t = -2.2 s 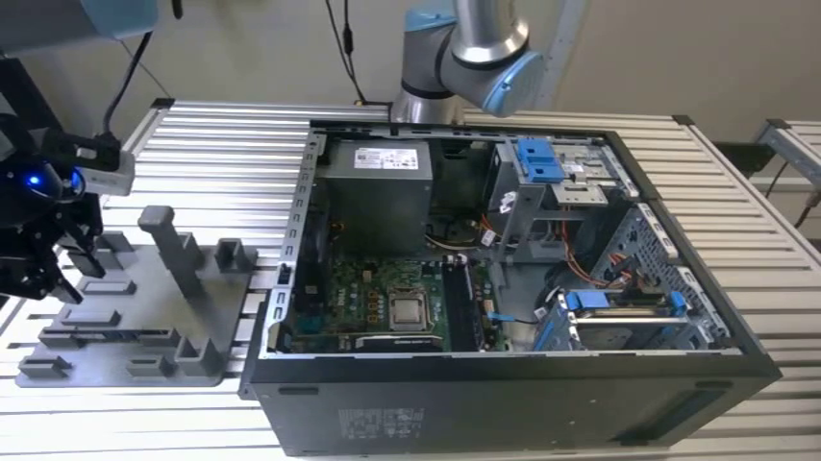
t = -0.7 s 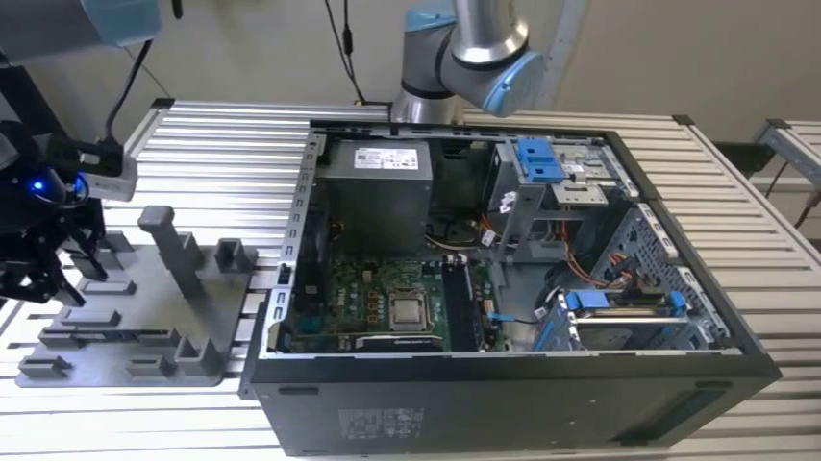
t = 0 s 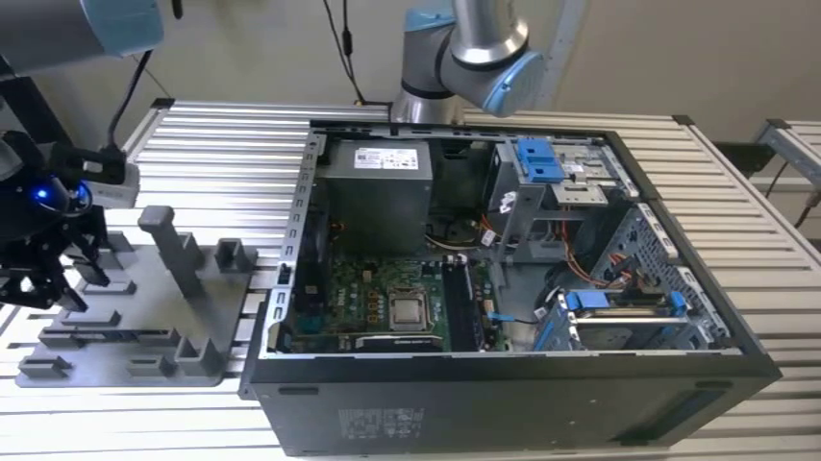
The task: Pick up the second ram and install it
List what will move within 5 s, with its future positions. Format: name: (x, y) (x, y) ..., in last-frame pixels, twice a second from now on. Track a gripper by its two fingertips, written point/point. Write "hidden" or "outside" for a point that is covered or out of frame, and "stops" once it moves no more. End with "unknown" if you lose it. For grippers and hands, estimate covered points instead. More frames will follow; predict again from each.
gripper: (101, 288)/(82, 314) (101, 292)/(83, 318) (102, 297)/(84, 323) (103, 298)/(84, 324) (104, 302)/(86, 328) (105, 309)/(88, 335) (107, 313)/(91, 340) (111, 316)/(96, 342) (112, 319)/(100, 345) (114, 321)/(102, 347) (116, 324)/(105, 350)

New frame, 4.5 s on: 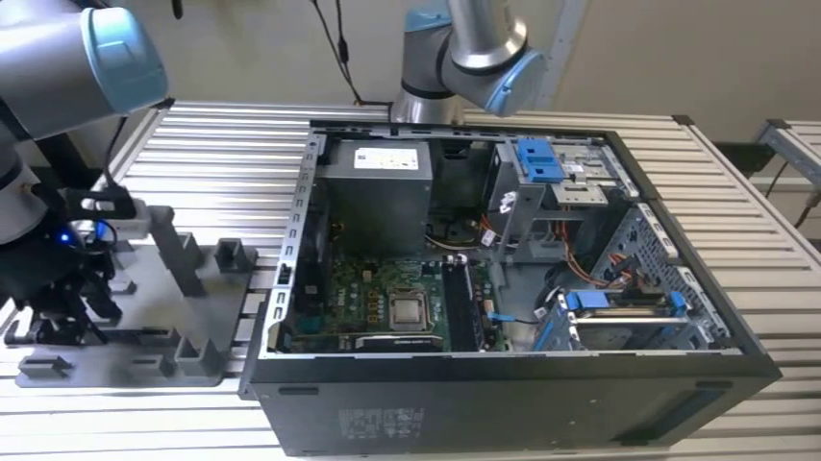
gripper: (114, 321)/(102, 347) (116, 324)/(105, 350) (118, 326)/(107, 352) (118, 327)/(107, 352) (119, 327)/(107, 352) (118, 330)/(109, 350) (115, 335)/(111, 344) stops

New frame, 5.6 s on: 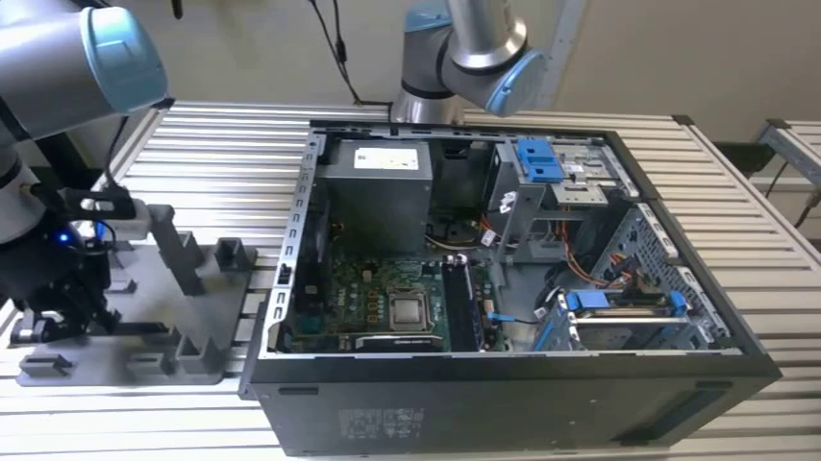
RAM stick: (103, 329) (100, 326) (97, 322) (94, 319) (91, 316) (88, 313) (85, 310) (82, 307) (79, 305) (77, 302) (73, 299)
gripper: (110, 334)/(108, 337) (107, 330)/(105, 333) (103, 327)/(102, 330) (100, 323)/(99, 327) (99, 322)/(97, 325) (96, 319)/(94, 322) (92, 315)/(91, 318) (90, 312)/(88, 316) (87, 310)/(85, 313) (85, 307)/(83, 311) (83, 304)/(81, 308)

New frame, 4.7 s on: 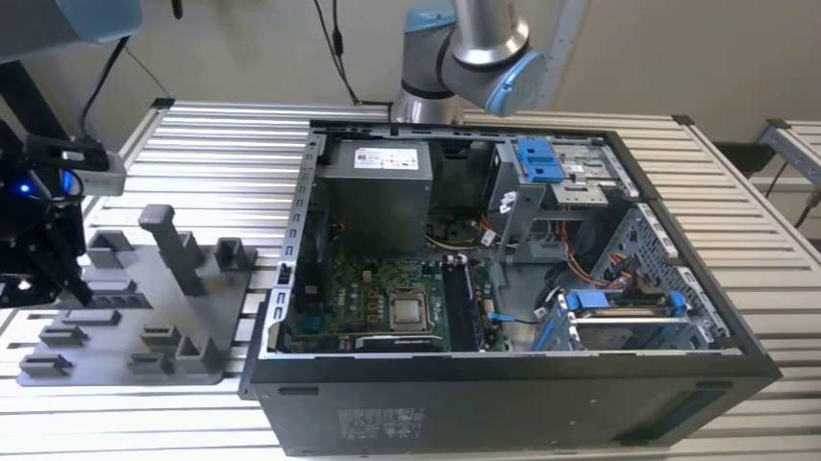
RAM stick: (76, 301) (72, 298) (69, 295) (67, 292) (64, 289) (61, 287) (58, 284) (55, 280) (52, 277) (49, 274) (45, 270)
gripper: (84, 306)/(82, 310) (82, 303)/(80, 307) (79, 301)/(77, 304) (77, 298)/(75, 302) (74, 295)/(72, 299) (71, 292)/(69, 296) (68, 289)/(66, 293) (66, 286)/(64, 290) (62, 283)/(60, 287) (60, 280)/(58, 284) (57, 277)/(54, 280)

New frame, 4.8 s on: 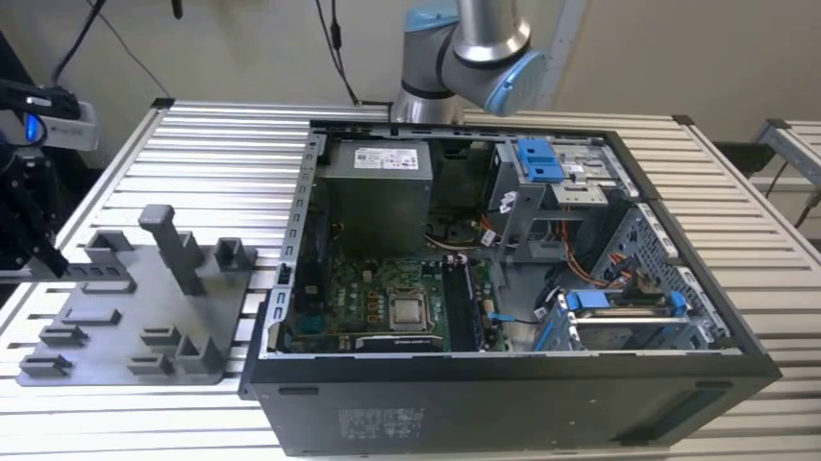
RAM stick: (46, 271) (43, 268) (40, 265) (36, 260) (32, 255) (28, 251) (24, 246) (21, 242) (16, 239) (12, 235) (8, 230)
gripper: (58, 278)/(56, 282) (55, 275)/(52, 278) (51, 271)/(48, 274) (47, 266)/(44, 270) (42, 261)/(40, 265) (38, 257)/(35, 261) (34, 253)/(31, 256) (30, 248)/(27, 252) (27, 245)/(24, 248) (23, 241)/(20, 244) (18, 236)/(16, 240)

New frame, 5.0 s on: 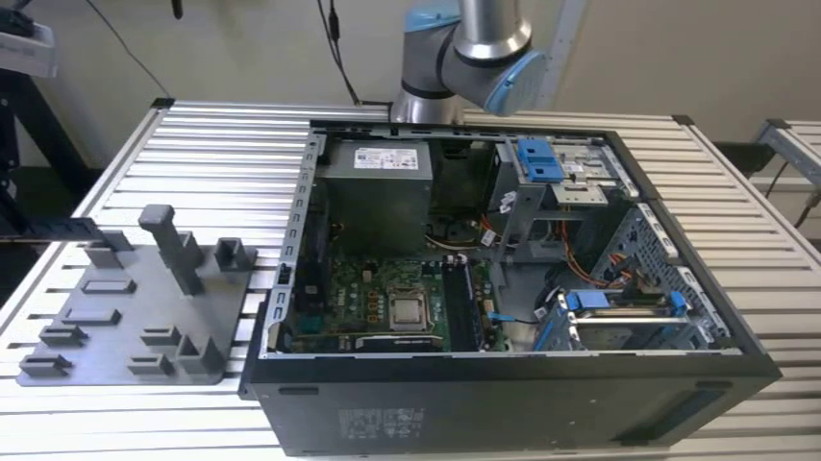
RAM stick: (8, 230) (5, 223) (3, 216) (0, 209) (0, 200) (0, 192) (0, 187) (0, 187) (0, 187) (0, 187) (9, 187)
gripper: (18, 236)/(16, 240) (13, 231)/(10, 234) (7, 224)/(4, 228) outside outside outside outside outside outside outside (12, 193)/(8, 197)

